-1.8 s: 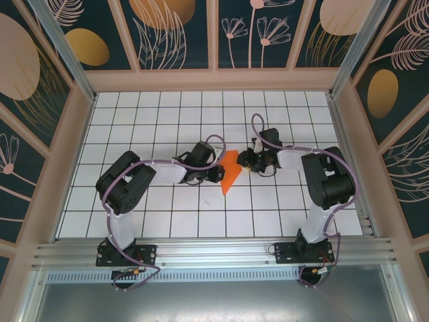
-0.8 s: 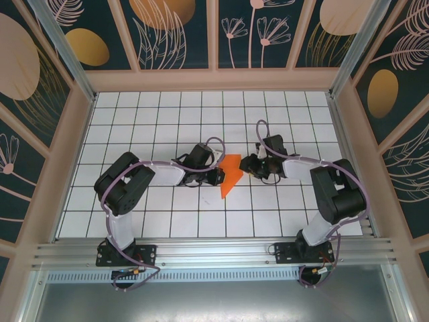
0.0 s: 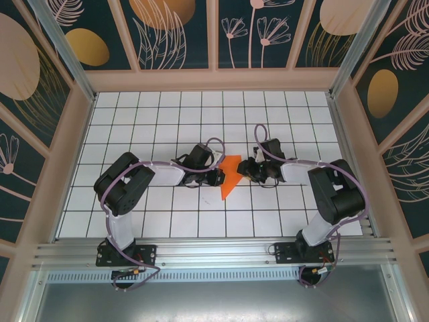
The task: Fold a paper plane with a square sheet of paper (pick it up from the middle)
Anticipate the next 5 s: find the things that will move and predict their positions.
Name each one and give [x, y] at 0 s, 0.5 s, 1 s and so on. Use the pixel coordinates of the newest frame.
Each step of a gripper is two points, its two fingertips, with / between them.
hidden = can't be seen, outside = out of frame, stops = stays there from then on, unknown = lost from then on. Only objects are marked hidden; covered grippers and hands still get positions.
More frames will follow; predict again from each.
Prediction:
robot's left gripper: [224, 179]/[224, 179] [224, 180]/[224, 180] [224, 180]/[224, 180] [224, 180]/[224, 180] [224, 180]/[224, 180] [219, 171]/[225, 172] [218, 172]/[223, 172] [217, 172]/[223, 173] [219, 171]/[220, 171] [223, 181]/[224, 181] [224, 183]/[224, 183]

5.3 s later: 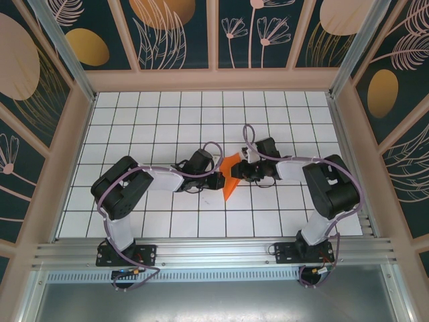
robot's right gripper: [230, 174]/[234, 176] [232, 177]/[232, 177] [229, 178]/[229, 178] [228, 175]/[229, 175] [230, 175]/[230, 175] [230, 175]/[230, 175] [228, 173]/[229, 173] [228, 172]/[229, 172] [227, 171]/[232, 173] [230, 164]/[236, 167] [229, 161]/[235, 164]

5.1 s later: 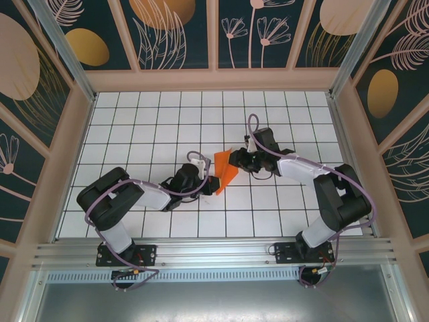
robot's left gripper: [220, 182]/[220, 182] [218, 184]/[218, 184] [217, 183]/[217, 183] [216, 182]/[217, 182] [215, 180]/[215, 180] [218, 181]/[218, 181] [220, 179]/[220, 179] [217, 181]/[219, 181] [212, 178]/[220, 180] [210, 174]/[219, 177] [208, 174]/[217, 177]
robot's right gripper: [229, 161]/[234, 164] [223, 167]/[225, 167] [227, 165]/[228, 165] [229, 172]/[229, 172] [229, 171]/[230, 171] [227, 168]/[231, 169] [222, 163]/[230, 166] [223, 164]/[227, 166] [224, 164]/[225, 165] [222, 161]/[222, 161] [221, 160]/[221, 160]

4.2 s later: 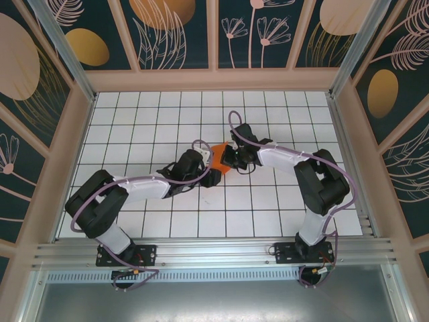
robot's left gripper: [209, 172]/[219, 175] [210, 176]/[219, 179] [209, 174]/[216, 177] [210, 173]/[216, 175] [212, 174]/[215, 175] [216, 174]/[216, 174] [219, 174]/[220, 175] stops
robot's right gripper: [223, 162]/[224, 163] [221, 159]/[221, 160] [221, 160]/[221, 160] [220, 159]/[221, 159] [220, 160]/[221, 160] [219, 159]/[222, 160] [228, 156]/[235, 159] [230, 167]/[230, 168] stops

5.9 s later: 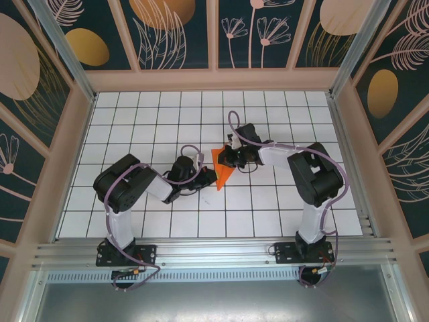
robot's right gripper: [218, 162]/[218, 162] [217, 164]/[217, 164] [217, 165]/[217, 166] [217, 165]/[217, 165] [217, 158]/[218, 158] [219, 171]/[219, 171] [220, 173]/[220, 173] [220, 176]/[221, 176] [220, 178]/[220, 178] [219, 180]/[219, 180] [219, 182]/[219, 182]

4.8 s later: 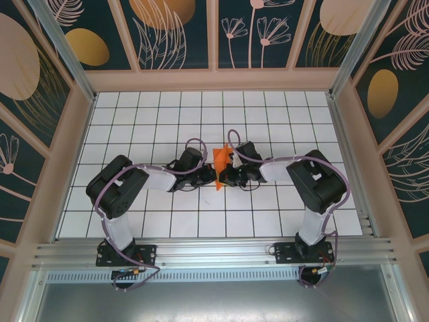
robot's right gripper: [219, 181]/[219, 182] [218, 184]/[218, 185] [218, 186]/[218, 186] [217, 186]/[217, 186] [217, 186]/[217, 187] [227, 162]/[228, 162] [224, 164]/[224, 164] [224, 164]/[224, 164] [223, 158]/[223, 158] [224, 153]/[225, 153] [224, 151]/[224, 152]

